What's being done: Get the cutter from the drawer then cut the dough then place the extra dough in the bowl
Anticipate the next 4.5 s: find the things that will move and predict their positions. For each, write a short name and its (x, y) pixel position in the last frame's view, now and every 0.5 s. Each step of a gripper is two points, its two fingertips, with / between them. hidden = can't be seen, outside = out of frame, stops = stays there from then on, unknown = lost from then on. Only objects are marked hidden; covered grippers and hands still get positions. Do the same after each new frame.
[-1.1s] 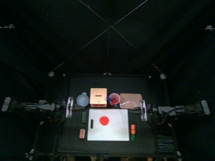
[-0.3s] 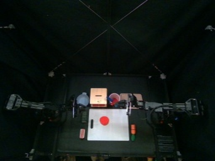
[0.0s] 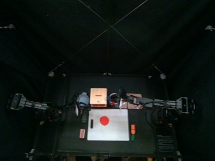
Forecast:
wooden drawer with red front: (99, 101) (99, 101) (99, 101) (99, 101) (99, 101) (99, 101) (99, 101) (99, 101) (98, 104) (98, 106)
left gripper: (89, 110)/(89, 108) (94, 109)/(92, 107) (98, 109)/(95, 108) (101, 109)/(97, 108) (101, 108)/(97, 107) (101, 107)/(96, 107) (100, 106)/(97, 106) (100, 106)/(97, 106) (100, 110)/(98, 110) (100, 113)/(98, 113)
right gripper: (111, 103)/(112, 97) (103, 99)/(105, 92) (100, 98)/(103, 91) stops

